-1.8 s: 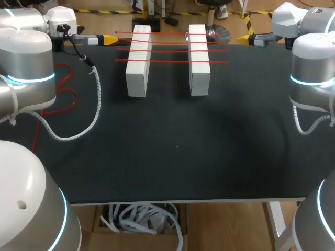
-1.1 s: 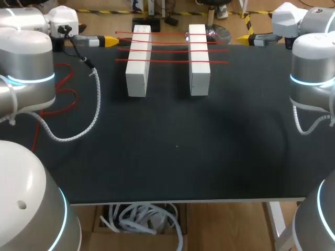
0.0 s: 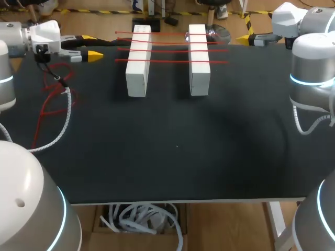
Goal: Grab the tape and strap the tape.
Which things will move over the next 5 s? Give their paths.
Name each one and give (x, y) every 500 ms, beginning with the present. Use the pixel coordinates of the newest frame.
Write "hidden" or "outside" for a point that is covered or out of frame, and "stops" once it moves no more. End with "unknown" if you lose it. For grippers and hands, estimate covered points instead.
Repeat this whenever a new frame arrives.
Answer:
robot's left gripper: (96, 47) (103, 50) (106, 52) (107, 55) (113, 57) (115, 59) stops

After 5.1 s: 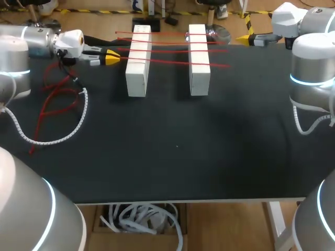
red cord tie: (173, 62) (177, 54) (182, 45) (187, 35) (192, 27) (202, 25) (212, 22) (218, 18) (219, 13) (220, 11) (222, 8)
robot's left gripper: (116, 57) (121, 45) (129, 28) (134, 18) (136, 13) (140, 11) (156, 10) (166, 7) (166, 5) (166, 4) (168, 7)

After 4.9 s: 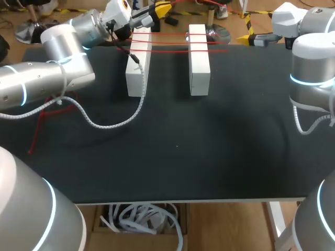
robot's right gripper: (254, 28) (254, 28) (254, 28) (254, 28) (256, 24) (258, 32) (261, 34) (260, 34) (268, 24) (253, 22) (261, 21)

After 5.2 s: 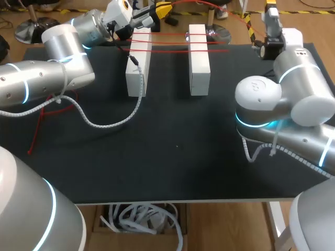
red cord tie: (224, 10) (224, 10) (226, 8) (226, 8) (229, 14) (230, 14) (231, 13) (231, 15) (230, 19) (231, 23) (232, 28)
robot's left gripper: (168, 6) (168, 6) (168, 6) (168, 6) (168, 6) (168, 6) (168, 6) (168, 6) (168, 6) (171, 6) (174, 1)
robot's right gripper: (261, 21) (267, 23) (268, 21) (270, 23) (270, 24) (270, 25) (272, 23) stops

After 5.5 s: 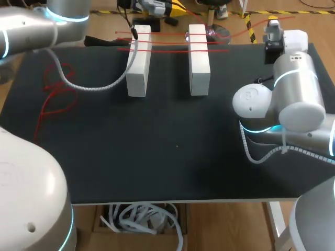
red cord tie: (232, 33) (235, 37) (237, 38) (239, 39) (240, 40) (241, 41) (242, 42) (243, 41) (248, 39) (252, 37) (255, 34)
robot's left gripper: (182, 9) (190, 8) (195, 8) (201, 6) (205, 9) (208, 8) (212, 8) (215, 7) stops
robot's right gripper: (272, 21) (272, 21) (272, 21) (272, 21) (272, 21) (272, 21) (272, 21) (272, 21) (279, 14) (285, 11) (290, 7)

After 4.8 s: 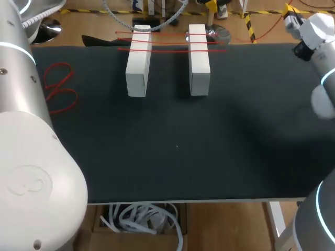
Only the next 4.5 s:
red cord tie: (254, 36) (255, 33) (254, 31) (254, 31) (254, 33) (254, 33) (252, 33) (249, 33) (247, 34) (246, 33)
robot's right gripper: (288, 8) (290, 4) (285, 2) (284, 6) (282, 9) (282, 10) (272, 6) (263, 8) (254, 8) (254, 3)

